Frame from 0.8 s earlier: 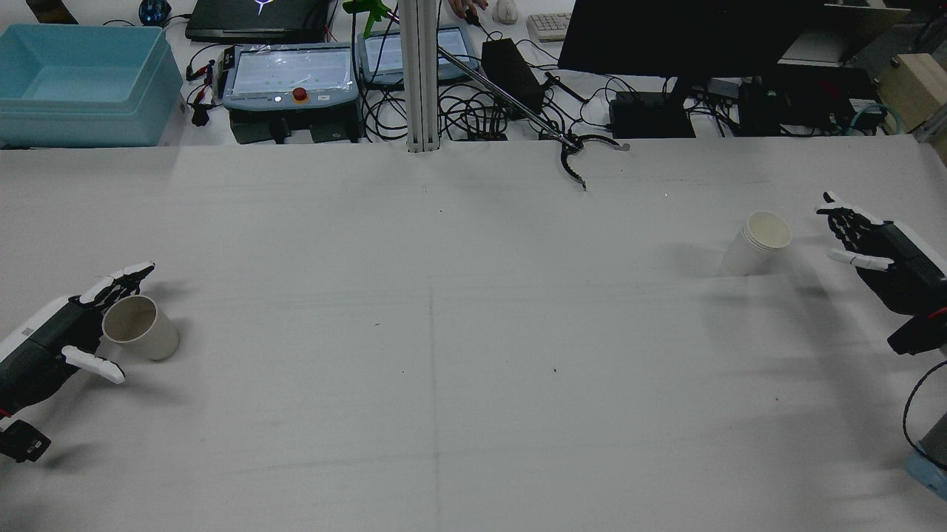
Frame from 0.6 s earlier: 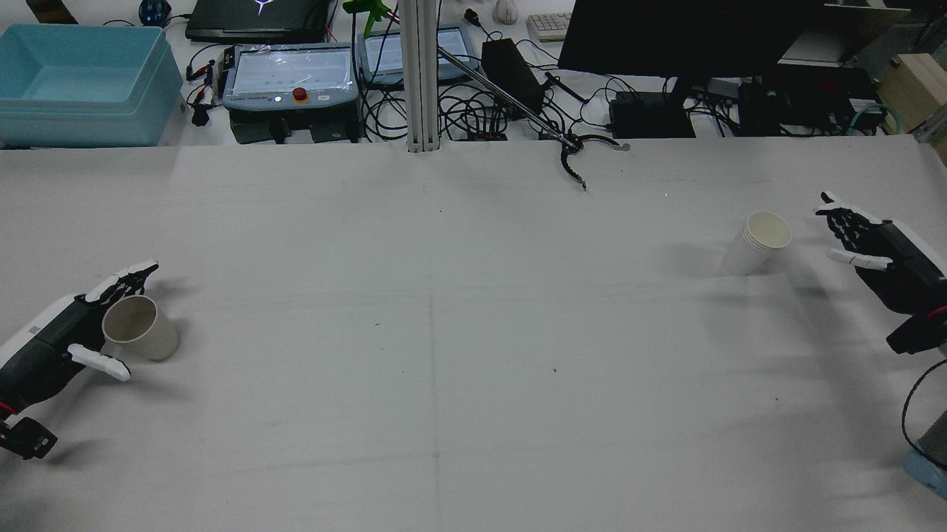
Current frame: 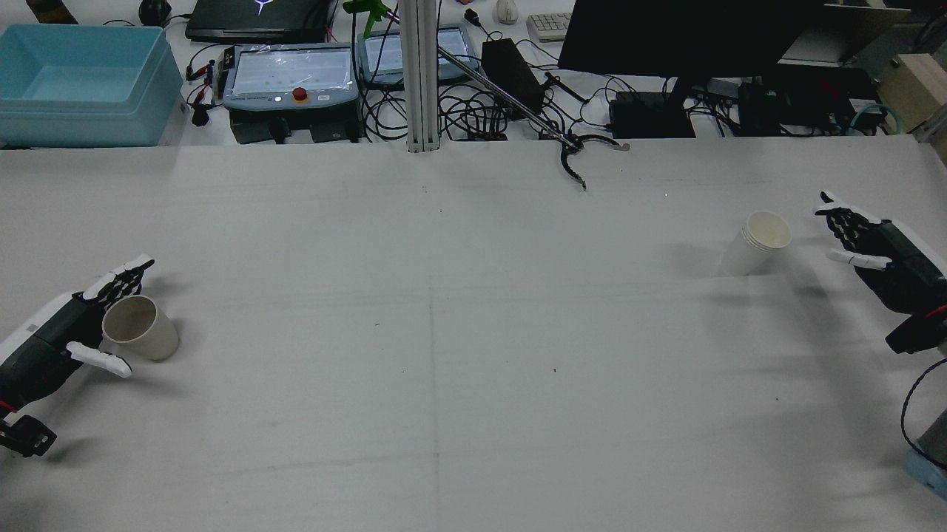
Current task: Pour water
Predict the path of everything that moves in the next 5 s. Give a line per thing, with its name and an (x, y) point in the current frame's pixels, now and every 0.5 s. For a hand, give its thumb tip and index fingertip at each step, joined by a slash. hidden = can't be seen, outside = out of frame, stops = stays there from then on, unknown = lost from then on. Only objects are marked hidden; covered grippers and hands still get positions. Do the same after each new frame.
beige paper cup: (141, 327) (141, 327) (141, 327) (141, 327) (146, 323) (151, 319) (144, 311) (139, 309) (134, 307) (126, 303) (115, 301)
white paper cup: (756, 244) (756, 244) (756, 244) (756, 244) (756, 244) (756, 244) (756, 244) (756, 244) (756, 243) (746, 242) (721, 239)
left robot hand: (129, 374)/(151, 259) (135, 381)/(154, 266) (139, 382)/(159, 272) (142, 383)/(163, 278) (157, 373)/(172, 290) (172, 364)/(181, 302) (174, 337)/(176, 295) (171, 328)/(171, 292) (167, 323)/(166, 288) (159, 318)/(157, 284) (148, 318)/(147, 284)
right robot hand: (829, 253)/(815, 211) (830, 253)/(818, 211) (830, 253)/(818, 211) (830, 253)/(817, 210) (837, 254)/(822, 211) (843, 256)/(827, 213) (837, 260)/(824, 218) (805, 263)/(799, 217) (768, 262)/(766, 214) (730, 258)/(725, 214) (698, 260)/(694, 220)

